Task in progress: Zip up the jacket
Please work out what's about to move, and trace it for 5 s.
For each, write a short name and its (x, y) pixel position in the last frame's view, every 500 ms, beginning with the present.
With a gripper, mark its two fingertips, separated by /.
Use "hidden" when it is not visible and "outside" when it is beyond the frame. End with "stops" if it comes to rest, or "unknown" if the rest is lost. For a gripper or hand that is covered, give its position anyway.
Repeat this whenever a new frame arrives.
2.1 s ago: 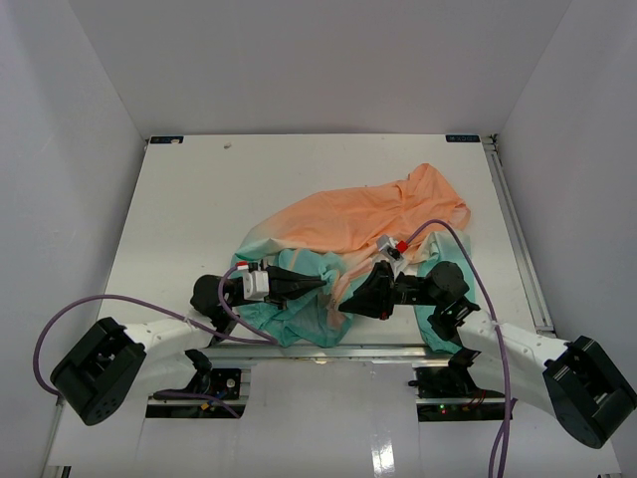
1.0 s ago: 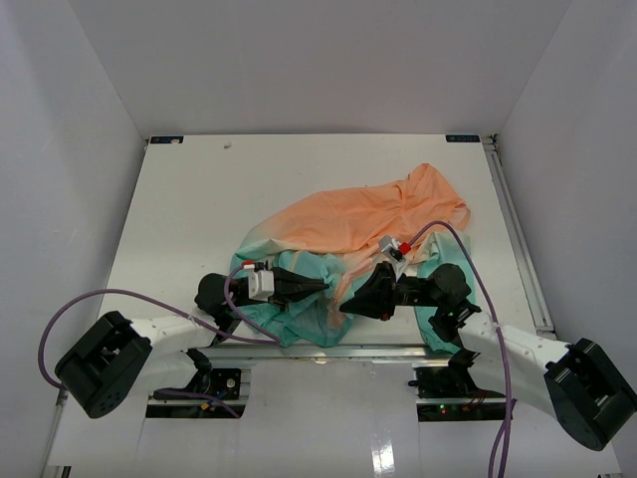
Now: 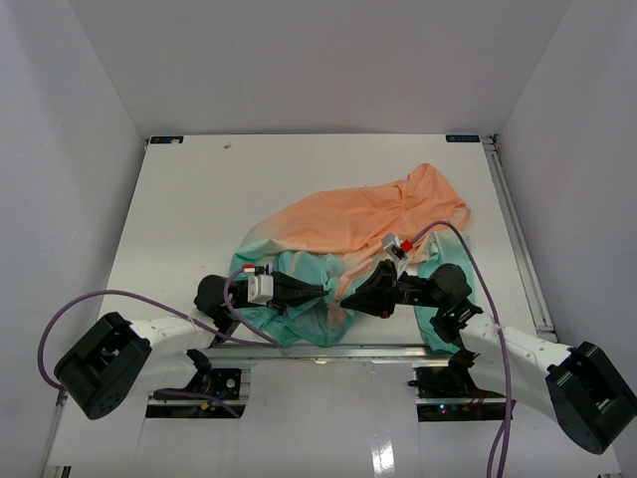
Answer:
robot's left gripper: (329, 292)/(329, 292) (329, 292)/(329, 292) (332, 295)/(332, 295) (332, 290)/(332, 290) (332, 291)/(332, 291) (334, 289)/(335, 295) (338, 283)/(339, 296) (343, 291)/(343, 292) (342, 288)/(342, 288) stops

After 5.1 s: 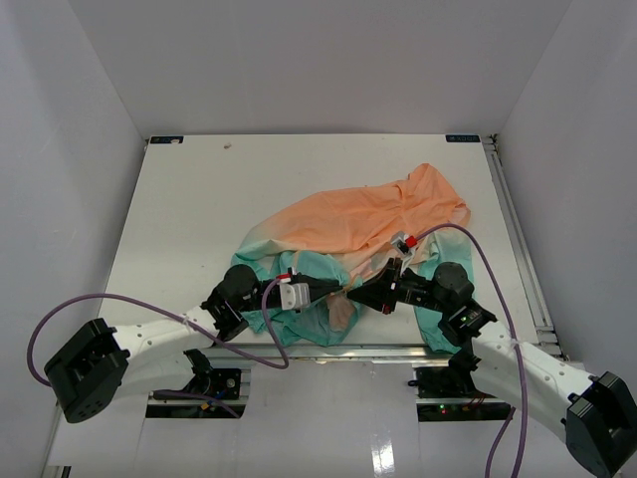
robot's right gripper: (348, 292)/(348, 292) (346, 288)/(346, 288) (346, 287)/(346, 287) (347, 286)/(347, 286) (347, 287)/(347, 287) (348, 286)/(348, 286) (348, 286)/(348, 286) (350, 286)/(350, 286) (354, 279)/(354, 279) (355, 278)/(355, 278) (357, 273)/(360, 271)

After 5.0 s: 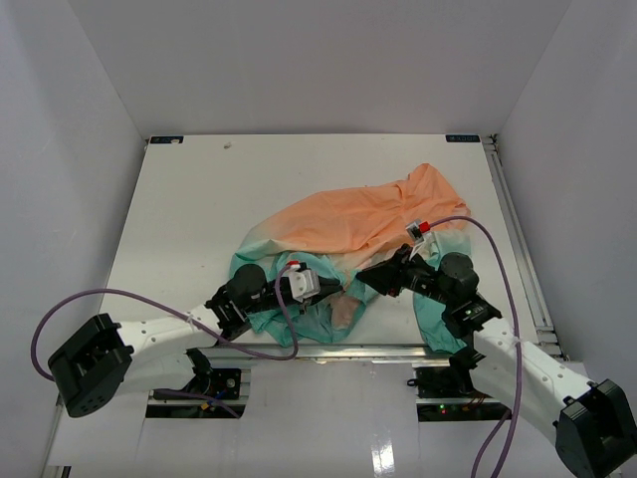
robot's left gripper: (343, 286)/(343, 286) (343, 291)/(343, 291) (336, 289)/(336, 289) (335, 289)/(335, 289) (333, 290)/(333, 290) (333, 289)/(333, 289) (333, 289)/(333, 289) (333, 289)/(333, 289) (333, 289)/(333, 289) (331, 287)/(331, 287) (321, 279)/(321, 279)
robot's right gripper: (356, 274)/(358, 272) (361, 256)/(377, 249) (351, 277)/(362, 267) (334, 306)/(346, 287) (327, 314)/(339, 292) (326, 312)/(337, 292) (327, 303)/(335, 291) (329, 298)/(333, 293) (332, 294)/(332, 294) (334, 280)/(334, 280) (333, 263)/(333, 263)

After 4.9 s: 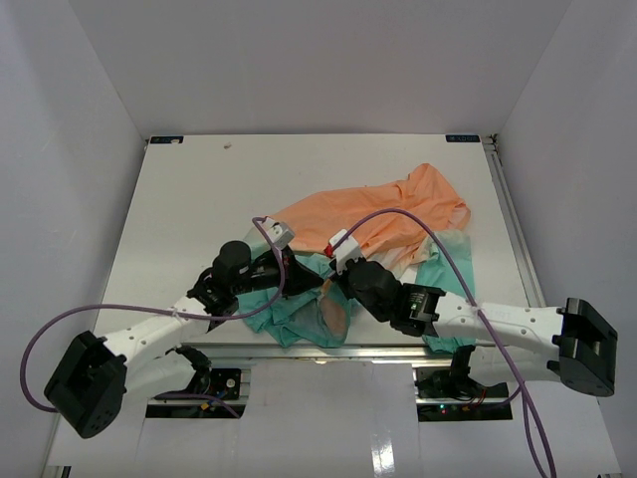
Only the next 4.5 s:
orange and teal jacket: (360, 251) (360, 251) (359, 250) (356, 248) (353, 245) (348, 242) (346, 240) (344, 237) stops
robot's left gripper: (324, 280)/(324, 280) (297, 278)/(297, 278) (278, 277)/(278, 277) (263, 252)/(263, 252) (237, 239)/(237, 239) (217, 240)/(217, 240) (224, 232)/(224, 232) (223, 191)/(223, 191) (211, 178)/(211, 178) (225, 195)/(254, 187)
robot's right gripper: (336, 265)/(336, 265) (324, 260)/(324, 260) (328, 251)/(328, 251) (367, 215)/(367, 215) (388, 190)/(388, 190) (413, 174)/(413, 174) (435, 179)/(435, 179) (457, 175)/(457, 175) (458, 173)/(458, 173) (433, 171)/(460, 182)

